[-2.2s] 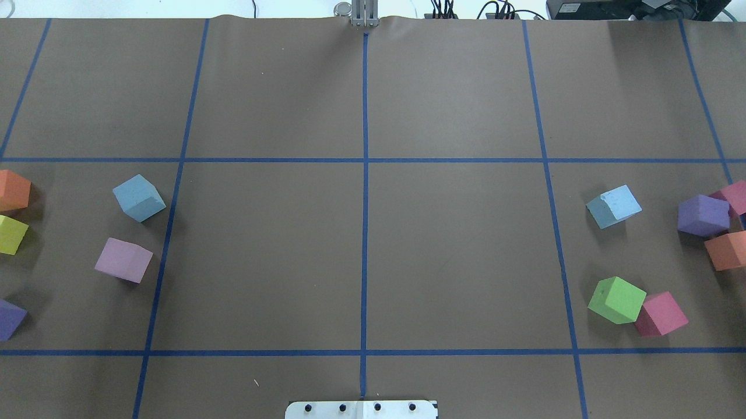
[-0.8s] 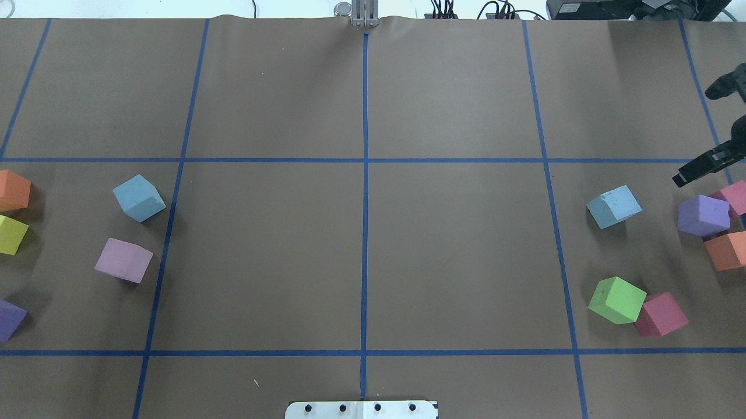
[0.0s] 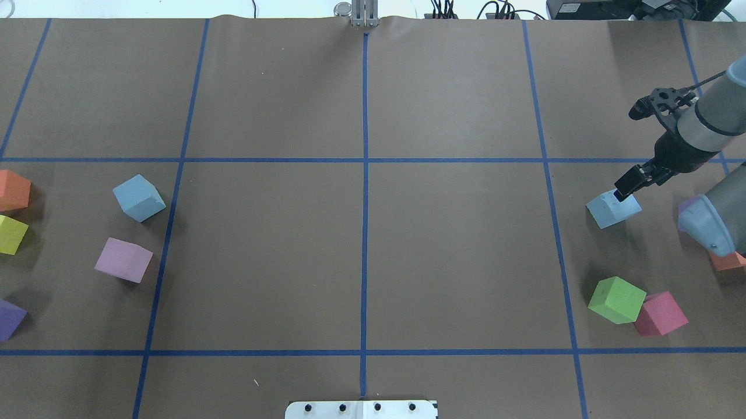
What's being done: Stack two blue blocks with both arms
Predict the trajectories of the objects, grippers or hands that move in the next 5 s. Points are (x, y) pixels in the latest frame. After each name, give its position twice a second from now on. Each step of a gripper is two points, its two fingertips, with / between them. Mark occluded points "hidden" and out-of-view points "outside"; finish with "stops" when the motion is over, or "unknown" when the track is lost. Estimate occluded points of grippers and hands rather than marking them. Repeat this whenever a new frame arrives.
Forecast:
light blue block: (614, 206) (614, 206) (613, 205) (598, 195) (583, 186) (530, 184) (428, 195) (362, 219) (361, 227) stops
robot's right gripper: (617, 197)/(653, 182) (603, 198)/(640, 187) (596, 205)/(633, 193) (594, 213)/(630, 201) (591, 205)/(613, 197) (522, 181)/(546, 176) (412, 196)/(439, 196) (351, 219)/(378, 221) (348, 229)/(374, 230) stops

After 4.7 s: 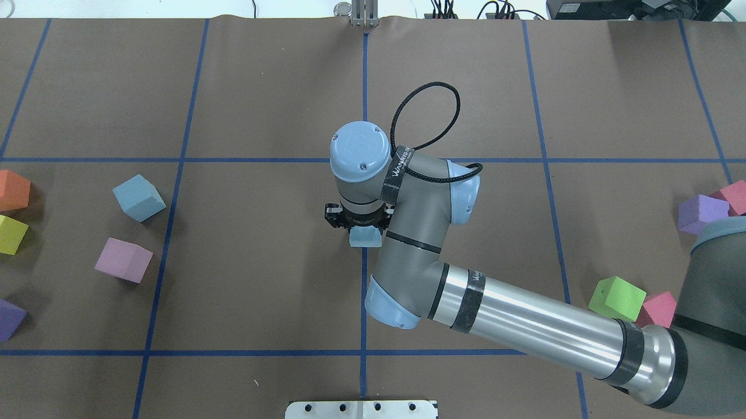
robot's left gripper: outside outside outside outside outside outside (36, 140)/(76, 151) (77, 180)/(122, 169) (93, 195)/(136, 173) (108, 205)/(150, 184) (119, 202)/(160, 183)
robot's right gripper: (352, 231)/(379, 231) (349, 229)/(377, 229) (339, 197)/(384, 199) (393, 130)/(442, 131) (551, 92)/(599, 85) (728, 122)/outside outside outside stops

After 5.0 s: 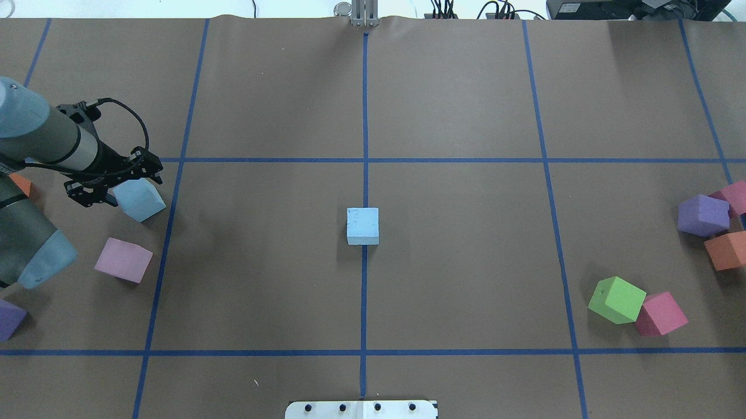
light blue block: (139, 198) (139, 198) (141, 197) (158, 193) (213, 187) (284, 198) (337, 206) (356, 210) (358, 213) (359, 217) (361, 220)
robot's left gripper: (119, 202)/(160, 182) (120, 204)/(161, 186) (124, 205)/(162, 189) (141, 198)/(166, 189) (218, 182)/(245, 175) (302, 192)/(330, 190) (328, 202)/(356, 204) (343, 207)/(371, 210) (346, 217)/(374, 220) stops

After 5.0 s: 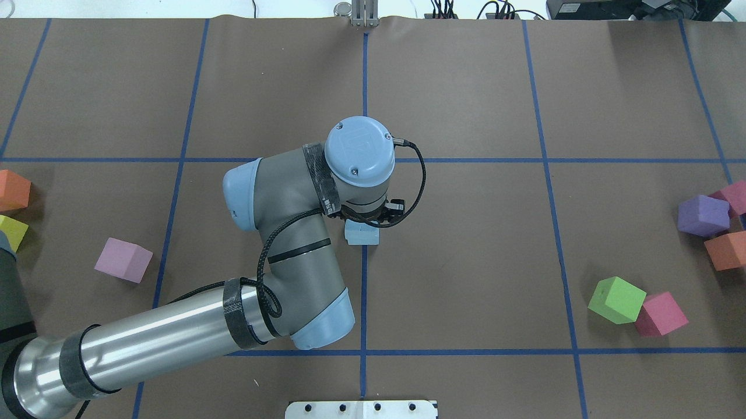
robot's left gripper: (349, 218)/(375, 221) (349, 213)/(375, 215) (347, 213)/(374, 215) (347, 212)/(376, 215) (339, 201)/(386, 203) (291, 177)/(341, 177) (166, 159)/(214, 168) outside/(43, 147) outside outside outside

